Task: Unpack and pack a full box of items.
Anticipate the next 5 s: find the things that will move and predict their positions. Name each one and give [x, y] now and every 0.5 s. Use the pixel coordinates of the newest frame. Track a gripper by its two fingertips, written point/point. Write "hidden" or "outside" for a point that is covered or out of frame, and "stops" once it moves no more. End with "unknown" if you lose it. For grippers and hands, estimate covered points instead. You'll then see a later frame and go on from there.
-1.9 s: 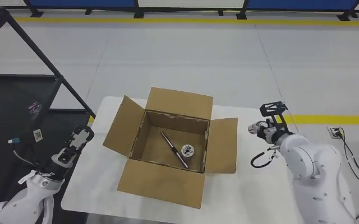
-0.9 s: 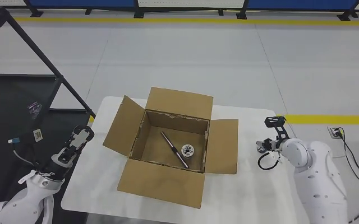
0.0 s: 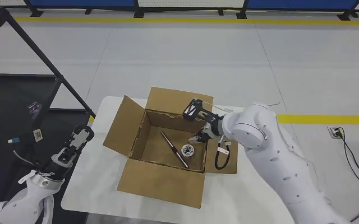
round metal part: [187, 151] [187, 151] [187, 151] [186, 148] [186, 137] [225, 137] [257, 155] [263, 165] stops
robot's right gripper: [189, 143]/[208, 116] [173, 160]/[188, 135] [178, 159]/[194, 137] [181, 153]/[187, 144] [175, 141]/[181, 132] [218, 135]/[229, 127] [255, 158]/[266, 155] [259, 166]/[271, 164] [257, 163]/[270, 162] [252, 145]/[282, 143] [186, 138]/[211, 114]

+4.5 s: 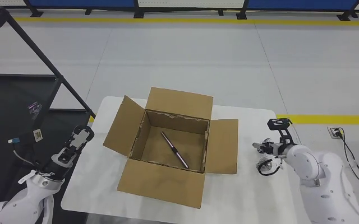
metal rod with black band: [174, 150] [174, 150] [174, 150] hidden hidden hidden hidden hidden [162, 137] [170, 128] [195, 125]
robot's left gripper: [87, 128]/[86, 132] [84, 129]/[82, 133] [72, 132]/[67, 136] stops
robot's right gripper: [252, 145]/[282, 143] [186, 138]/[211, 114] [157, 157]/[176, 134] [159, 157]/[179, 136] [167, 152]/[176, 144] [170, 153]/[179, 146] [174, 149]/[175, 149] [163, 145]/[164, 144] [161, 139]/[162, 139] [165, 128]/[165, 128] [195, 128]/[196, 127]

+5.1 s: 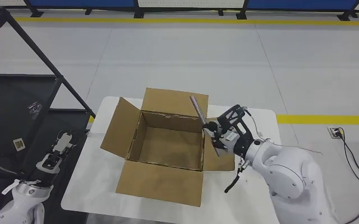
metal rod with black band: [205, 126] [251, 133] [250, 136] [252, 156] [250, 158] [247, 160] stops
robot's right gripper: [205, 128]/[206, 128] [248, 135]/[249, 135] [248, 137]/[249, 137] [251, 156]/[252, 156] [242, 162]/[243, 162] [243, 161]/[244, 161] [239, 159]/[253, 161] [245, 138]/[265, 142] [225, 139]/[243, 140] [208, 137]/[230, 137] [203, 133]/[226, 133]

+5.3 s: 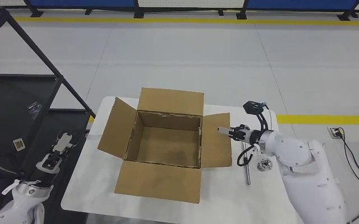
metal rod with black band: [246, 161] [246, 161] [246, 161] [246, 161] [246, 161] [246, 160] [249, 148] [256, 113] hidden hidden hidden
robot's right gripper: [217, 129]/[240, 130] [237, 147]/[261, 146] [239, 143]/[267, 145] [236, 157]/[249, 156] [239, 159]/[249, 158] [240, 160]/[249, 159] [246, 150]/[246, 150] [250, 103]/[251, 103] [181, 111]/[181, 111] [164, 138]/[165, 138] [168, 147]/[168, 146]

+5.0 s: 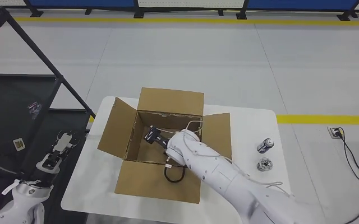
round metal part: [264, 165] [264, 165] [264, 165] [264, 165] [264, 165] [264, 165] [264, 165] [263, 156] [246, 139] [187, 135] [170, 137]
robot's right gripper: [168, 147]/[168, 146] [164, 150]/[172, 141] [157, 147]/[166, 134] [151, 156]/[167, 132] [215, 138]/[250, 121] [255, 160]/[287, 159] [254, 164]/[280, 168] [260, 160]/[270, 161] [242, 138]/[252, 136] [176, 140]/[186, 134] [164, 142]/[174, 137]

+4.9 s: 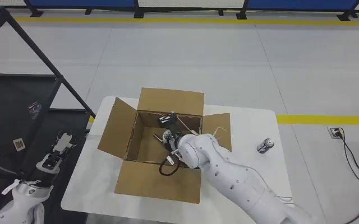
small spray can: [265, 146] [265, 146] [265, 146] [265, 146] [265, 146] [263, 139] [260, 128] [245, 123] [187, 139] [183, 144] [184, 146]
robot's right gripper: [164, 141]/[174, 136] [168, 141]/[178, 139] [161, 143]/[187, 136] [161, 145]/[190, 129] [236, 131]/[269, 127] [252, 142]/[282, 145] [260, 139]/[271, 140] [244, 112]/[253, 111] [178, 140]/[185, 135] [174, 144]/[182, 139] [178, 143]/[185, 138]

